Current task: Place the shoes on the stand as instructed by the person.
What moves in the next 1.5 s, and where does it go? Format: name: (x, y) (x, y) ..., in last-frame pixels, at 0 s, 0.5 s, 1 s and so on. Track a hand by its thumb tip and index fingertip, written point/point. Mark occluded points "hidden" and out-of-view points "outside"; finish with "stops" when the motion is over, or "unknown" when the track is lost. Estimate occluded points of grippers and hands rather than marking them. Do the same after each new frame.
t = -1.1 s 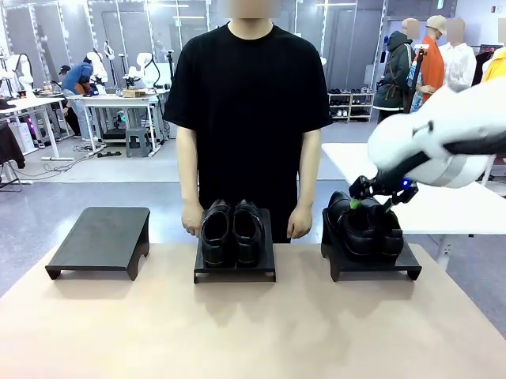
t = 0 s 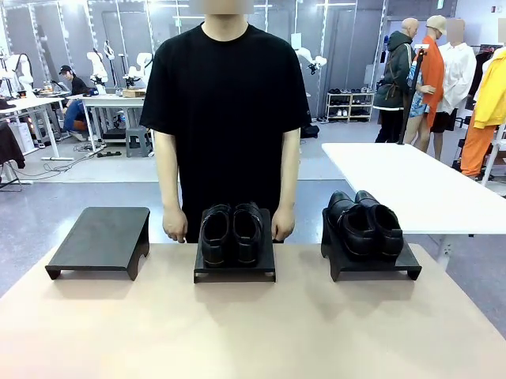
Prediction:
human hand on the left: (184, 236)/(181, 242) (200, 233)/(196, 237) (206, 230)/(202, 235) (200, 236)/(197, 241)
human hand on the right: (274, 238)/(278, 241) (291, 238)/(296, 240) (300, 238)/(306, 239) (291, 238)/(296, 240)

